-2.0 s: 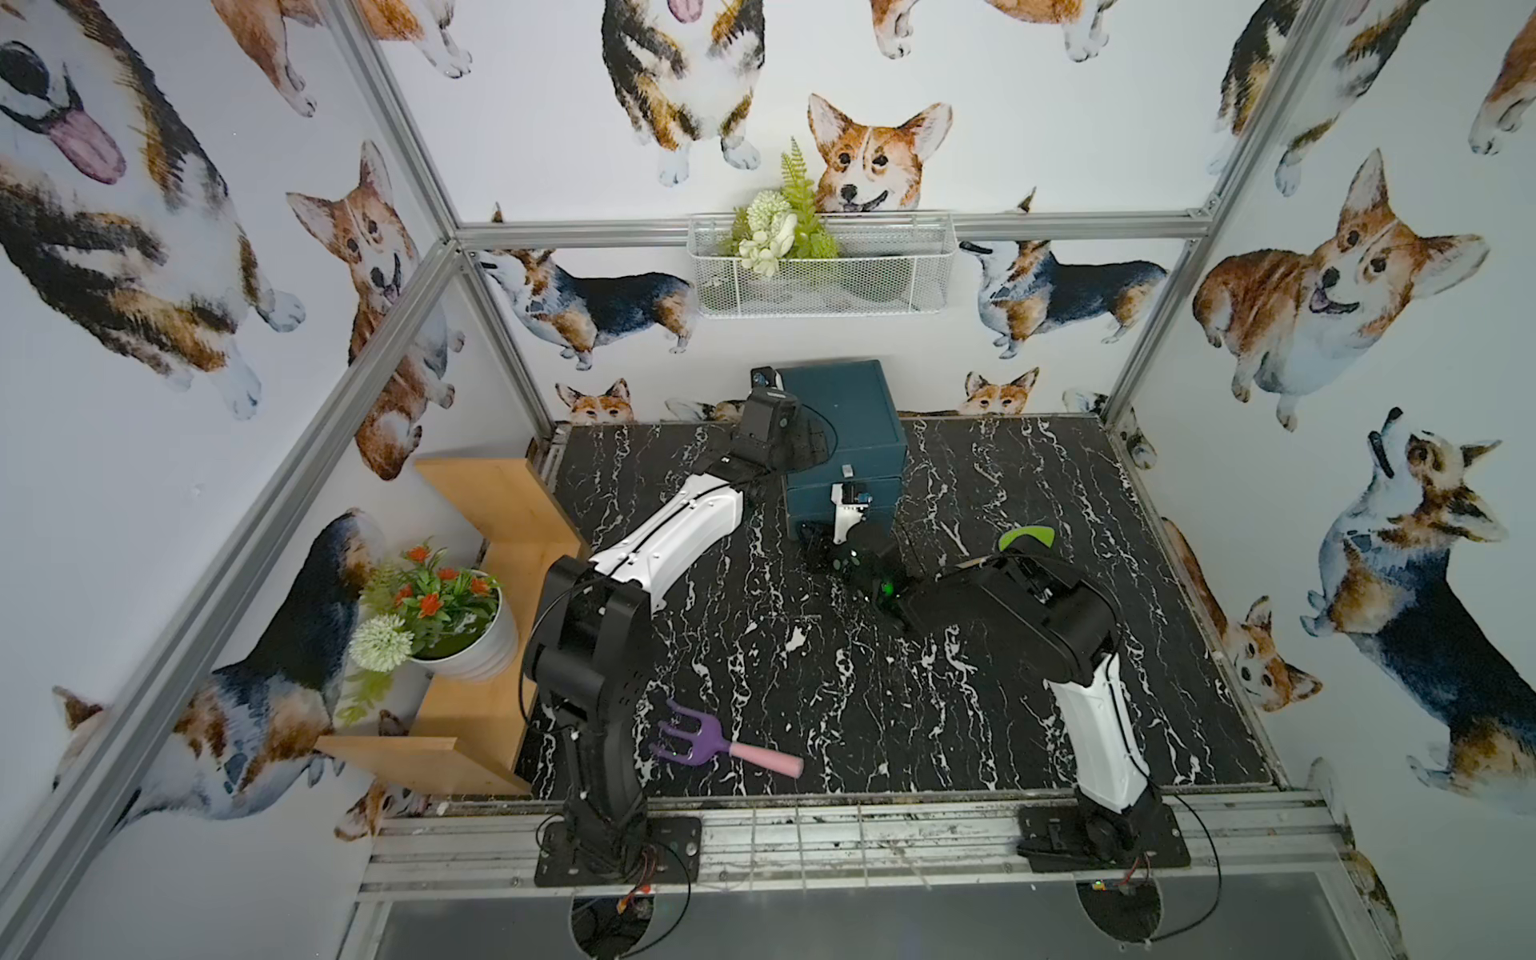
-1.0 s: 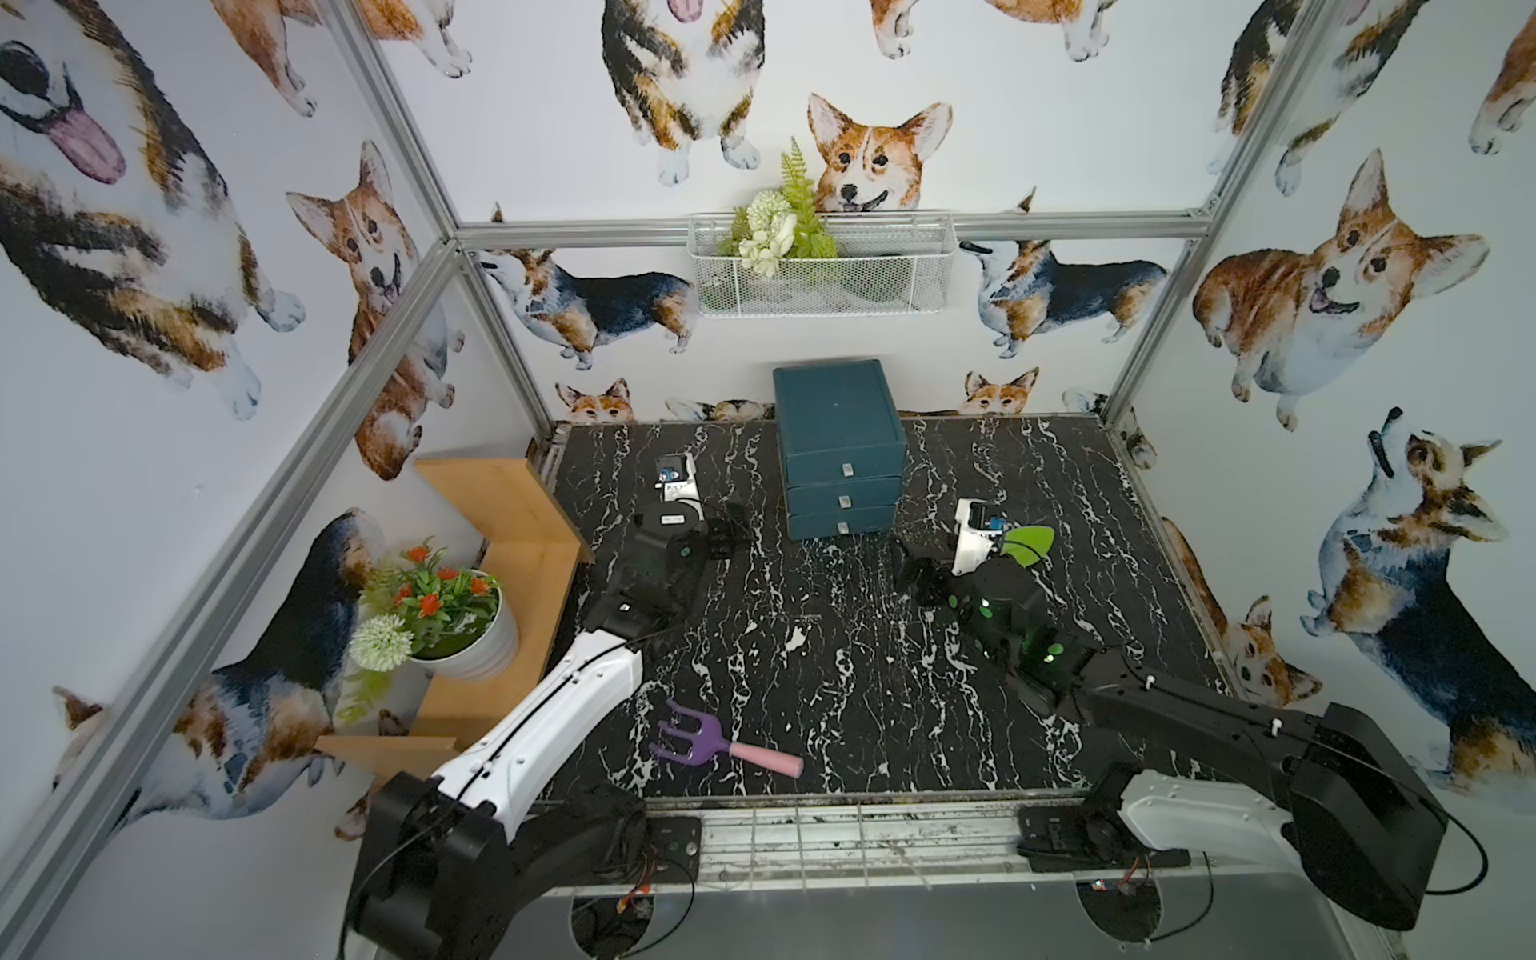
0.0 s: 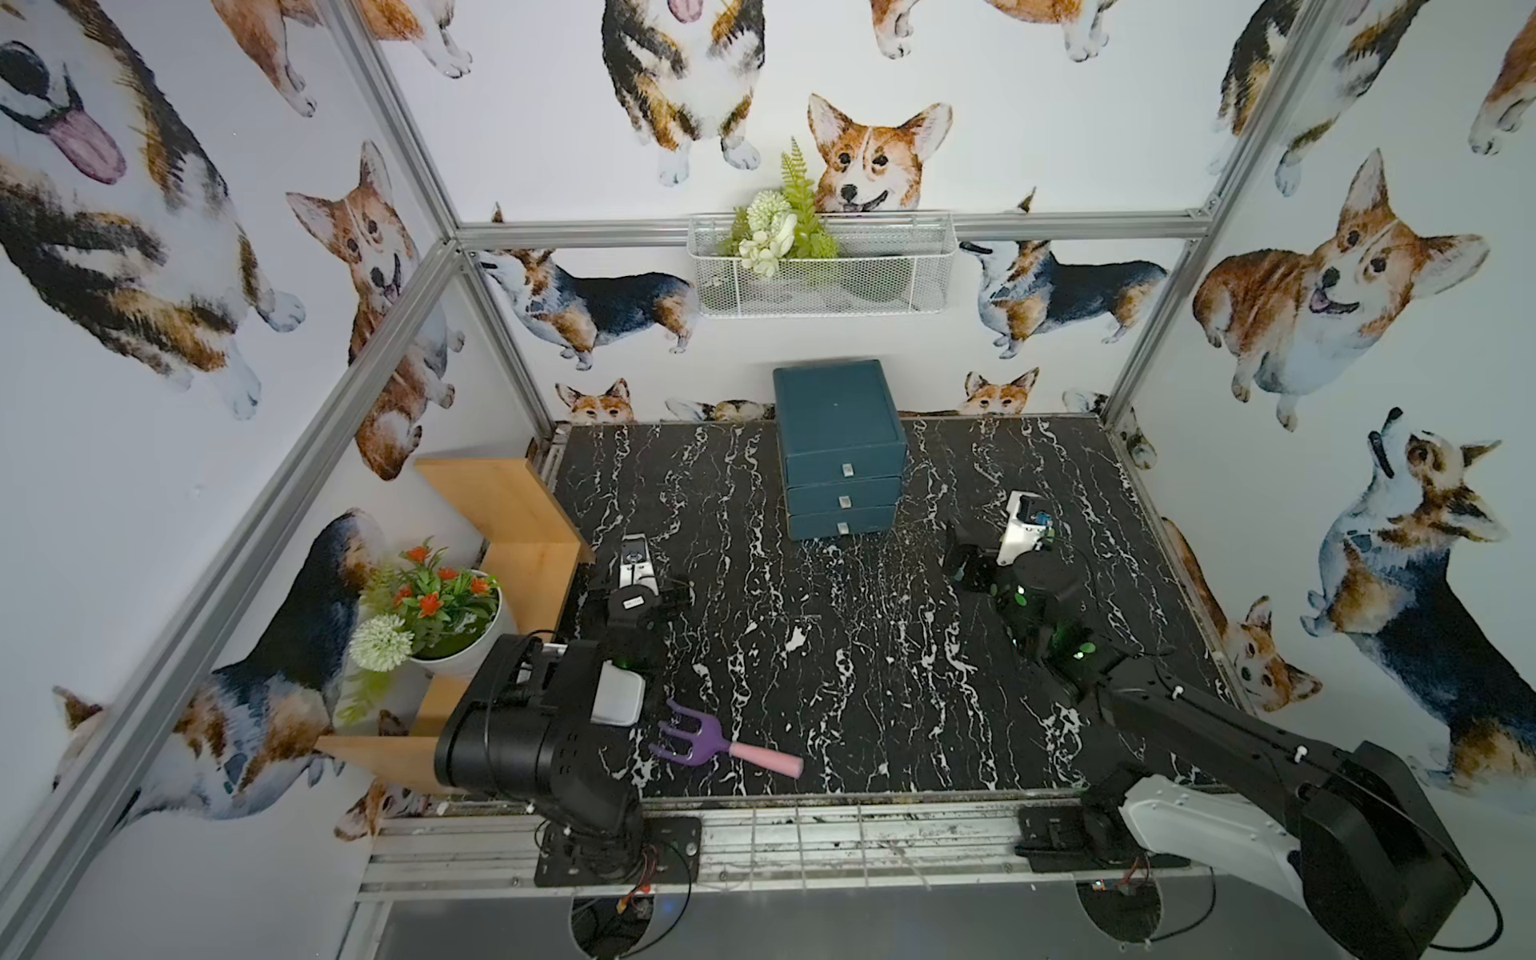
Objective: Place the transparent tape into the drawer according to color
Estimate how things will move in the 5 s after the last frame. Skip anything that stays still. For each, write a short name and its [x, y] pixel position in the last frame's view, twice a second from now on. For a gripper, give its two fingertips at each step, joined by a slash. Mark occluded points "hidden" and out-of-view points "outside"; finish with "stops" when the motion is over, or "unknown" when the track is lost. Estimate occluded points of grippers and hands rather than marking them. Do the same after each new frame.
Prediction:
right gripper: [941, 559]/[953, 526] [996, 553]/[1064, 560] [1024, 557]/[1113, 573] stops

